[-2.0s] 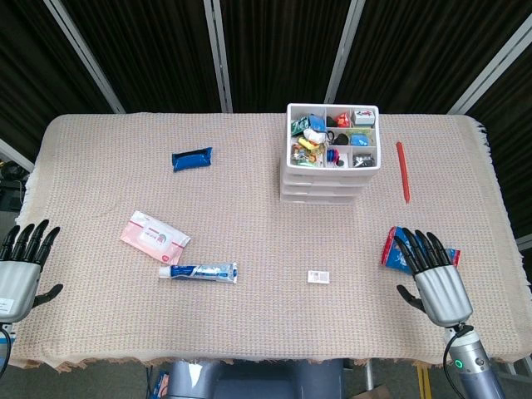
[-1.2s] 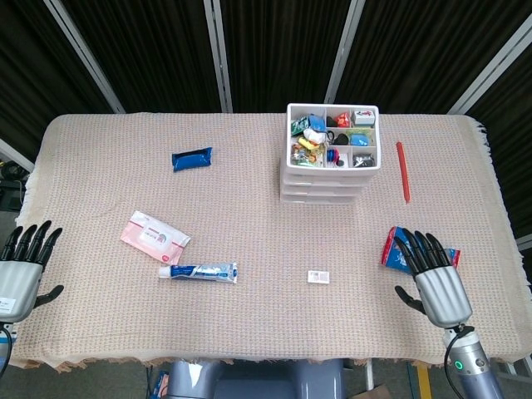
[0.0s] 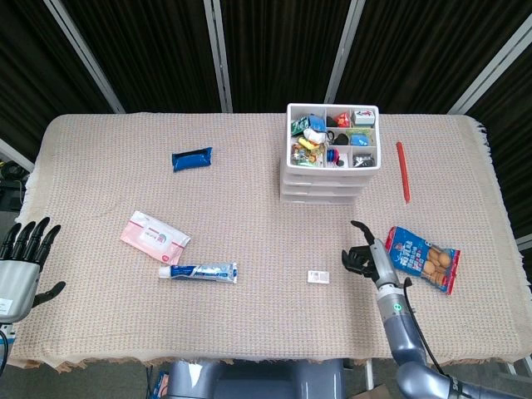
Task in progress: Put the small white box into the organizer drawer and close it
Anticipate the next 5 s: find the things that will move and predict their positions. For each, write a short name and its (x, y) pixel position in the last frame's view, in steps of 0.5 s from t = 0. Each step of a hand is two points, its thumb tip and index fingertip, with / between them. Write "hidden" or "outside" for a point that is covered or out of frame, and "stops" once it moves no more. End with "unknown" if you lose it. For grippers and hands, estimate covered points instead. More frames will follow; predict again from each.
clear plastic drawer: (322, 183) (322, 183) (322, 183) (322, 183) (322, 183) (322, 183) (320, 185) (315, 191) (312, 196) stops
right robot hand: (343, 252)/(352, 222) (315, 234)/(323, 212) (307, 221)/(315, 202) (308, 213)/(315, 195) (313, 205)/(317, 192) (311, 200)/(313, 191) (307, 202)/(307, 194) (302, 211)/(301, 203) (297, 225)/(297, 215) (301, 234)/(301, 218) (320, 230)/(321, 212)

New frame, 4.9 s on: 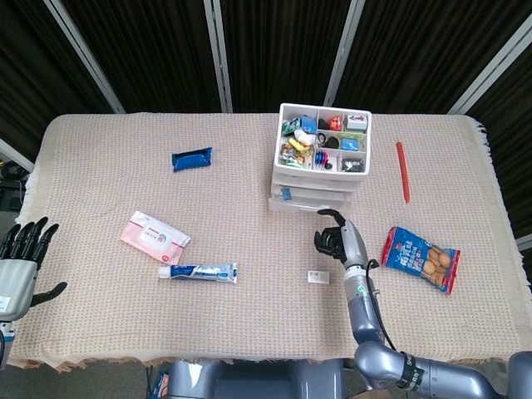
clear plastic drawer: (312, 197) (312, 197) (312, 196) (312, 197) (311, 202) (309, 211) stops
right robot hand: (317, 233)/(318, 212) (334, 220)/(332, 211) (332, 216)/(334, 197) (333, 218)/(335, 201) (335, 224)/(334, 214) (332, 239)/(332, 224) (327, 260)/(336, 226) (336, 293)/(337, 258) (330, 291)/(330, 266) (325, 288)/(325, 269) (324, 282)/(324, 268)

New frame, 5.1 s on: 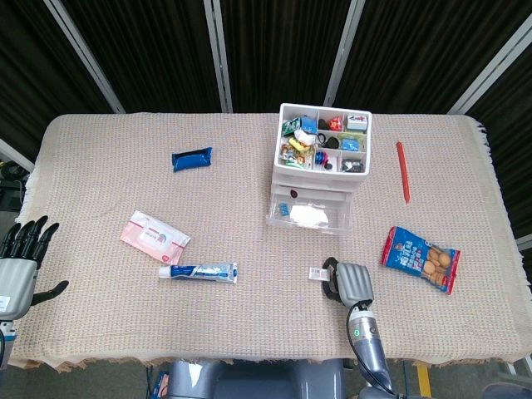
small white box: (320, 274) (311, 270) (315, 223) (321, 212) (323, 207) (323, 207) (323, 207) (325, 204) (327, 194) hidden hidden
clear plastic drawer: (309, 211) (309, 211) (309, 211) (309, 211) (309, 211) (309, 211) (309, 211) (311, 209) (314, 198) (314, 187) (316, 185)
right robot hand: (324, 281)/(324, 268) (317, 276)/(316, 263) (321, 233)/(322, 216) (327, 227)/(331, 199) (325, 244)/(321, 214) (322, 263)/(309, 242) (316, 269)/(300, 253) (311, 259)/(298, 244) (318, 242)/(306, 225) (327, 226)/(318, 209) (333, 224)/(324, 205)

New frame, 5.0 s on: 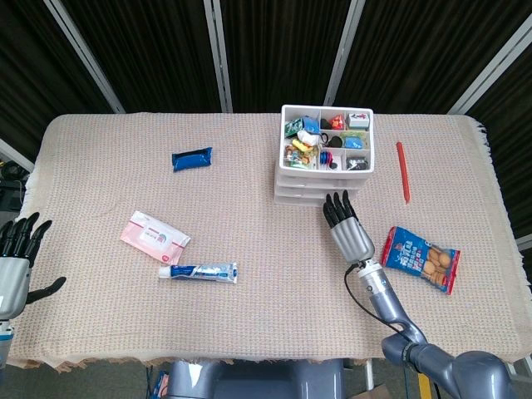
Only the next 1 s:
right robot hand: (333, 224)/(324, 205) (340, 244)/(326, 216) (397, 286)/(395, 237)

